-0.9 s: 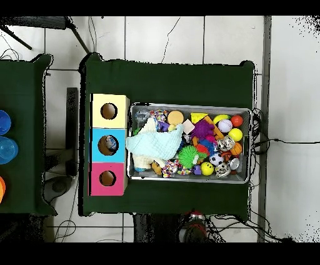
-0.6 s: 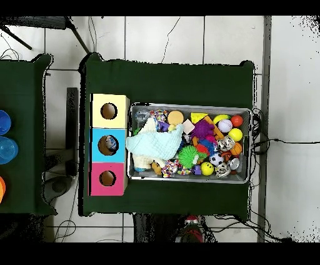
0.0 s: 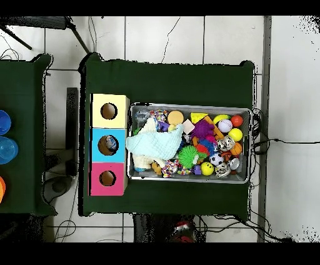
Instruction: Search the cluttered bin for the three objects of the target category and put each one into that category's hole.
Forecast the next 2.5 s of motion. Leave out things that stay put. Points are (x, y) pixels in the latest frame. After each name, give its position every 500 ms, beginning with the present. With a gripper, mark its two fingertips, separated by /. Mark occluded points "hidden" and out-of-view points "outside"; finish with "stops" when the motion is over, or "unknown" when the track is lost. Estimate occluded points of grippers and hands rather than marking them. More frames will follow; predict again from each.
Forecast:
gripper: (185, 222)/(188, 232) (175, 221)/(179, 230) (171, 217)/(175, 226) (168, 211)/(171, 221) (166, 206)/(168, 216) (168, 205)/(169, 215)

